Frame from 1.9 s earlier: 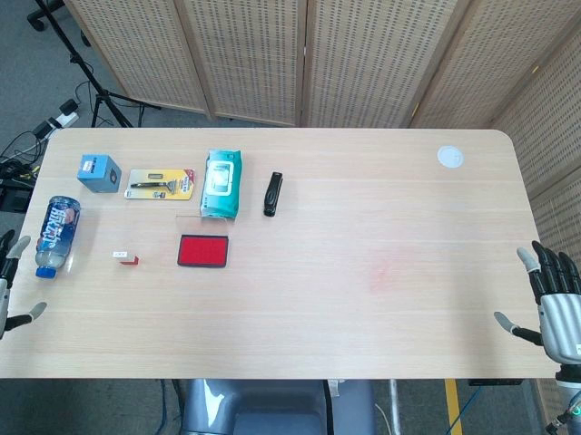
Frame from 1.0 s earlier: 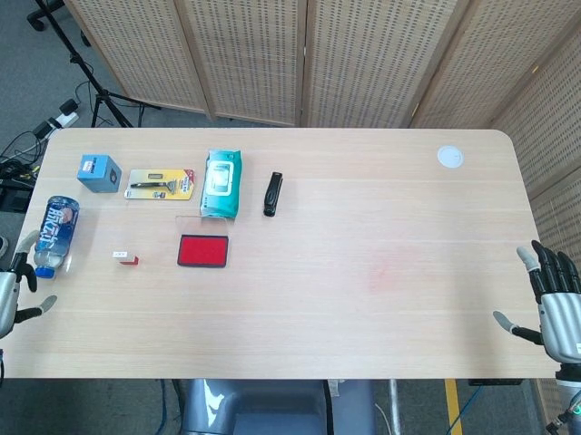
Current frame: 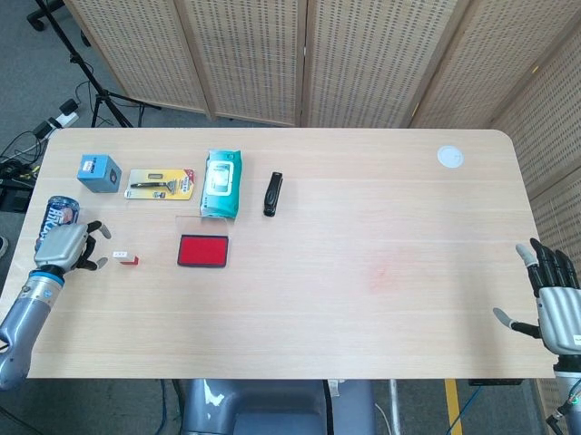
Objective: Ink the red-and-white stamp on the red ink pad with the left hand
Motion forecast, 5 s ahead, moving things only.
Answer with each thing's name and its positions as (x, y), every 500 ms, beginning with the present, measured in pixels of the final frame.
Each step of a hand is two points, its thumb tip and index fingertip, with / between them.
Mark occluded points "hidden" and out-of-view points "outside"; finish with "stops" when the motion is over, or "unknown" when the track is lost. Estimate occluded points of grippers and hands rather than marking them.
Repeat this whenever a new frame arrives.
red-and-white stamp: (125, 258) (125, 258) (125, 258) (125, 258) (126, 257) (131, 256) (157, 247) (179, 247) (193, 248) stops
left robot hand: (106, 259)/(110, 237) (114, 259)/(117, 243) (119, 259)/(122, 245) (122, 259)/(123, 249) (123, 259)/(125, 251) (127, 258)/(129, 250) (153, 248)/(155, 240) (177, 249)/(180, 241) (193, 250)/(195, 241) stops
right robot hand: (494, 309)/(517, 245) (493, 308)/(517, 245) (494, 308)/(518, 244) (495, 308)/(519, 243) (495, 307)/(519, 243) (495, 306)/(519, 243) (497, 305)/(522, 242) (499, 304)/(525, 240) (501, 302)/(528, 238) stops

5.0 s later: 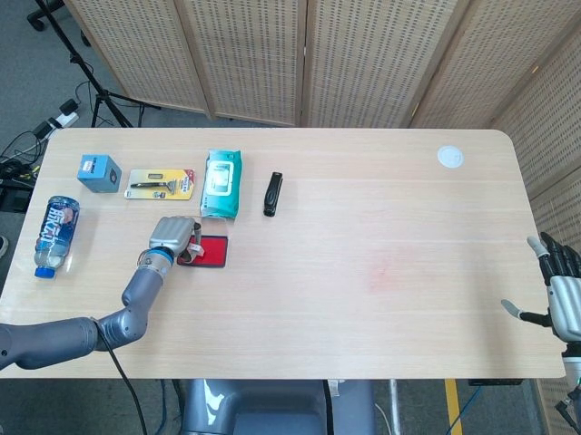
red-and-white stamp: (195, 249) (196, 250) (195, 249) (194, 252) (195, 251) (195, 251) (182, 249) (161, 254) (145, 261) (146, 263) (149, 264)
left robot hand: (195, 253)/(198, 244) (197, 253)/(199, 244) (196, 252)/(198, 243) (194, 256)/(197, 247) (194, 254)/(196, 245) (194, 254)/(197, 246) (180, 251)/(182, 243) (158, 256)/(161, 248) (143, 263)/(145, 255) stops

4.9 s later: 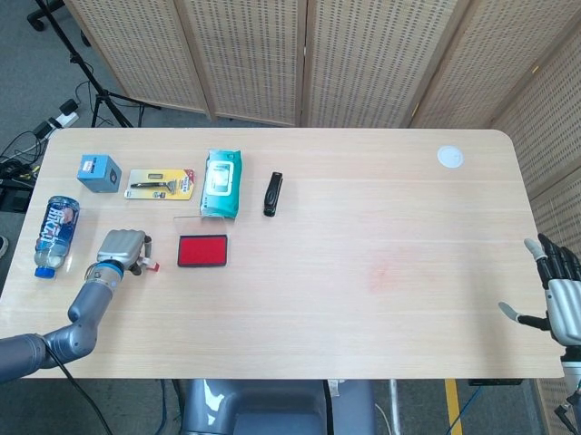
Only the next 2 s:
left robot hand: (145, 266)/(148, 257) (147, 266)/(150, 259) (148, 266)/(151, 260) (146, 269)/(149, 262) (140, 262)/(149, 228)

